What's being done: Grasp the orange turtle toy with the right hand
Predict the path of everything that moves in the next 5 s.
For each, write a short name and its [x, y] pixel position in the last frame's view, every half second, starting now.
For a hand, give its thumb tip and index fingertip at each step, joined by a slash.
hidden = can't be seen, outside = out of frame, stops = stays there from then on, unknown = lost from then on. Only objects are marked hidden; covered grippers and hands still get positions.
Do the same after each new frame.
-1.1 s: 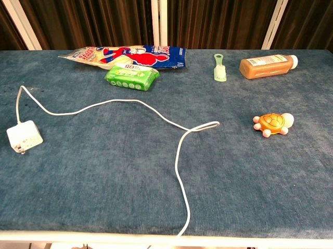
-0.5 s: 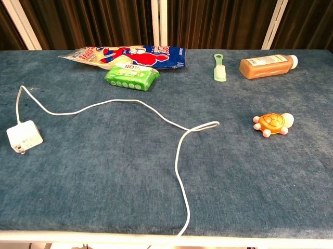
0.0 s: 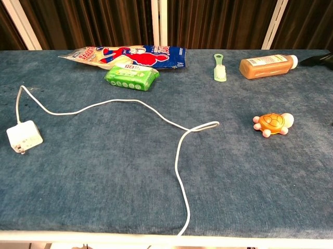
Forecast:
right hand: [332, 125]/[300, 63] [286, 131]/[259, 91] [276, 128]/[266, 116] [274, 127]/[266, 115] [278, 132]/[262, 104] [278, 135]/[259, 100] [272, 127]/[267, 116] [274, 126]/[263, 103] [279, 127]/[262, 96] [276, 125]/[272, 116] [278, 123]/[271, 103]

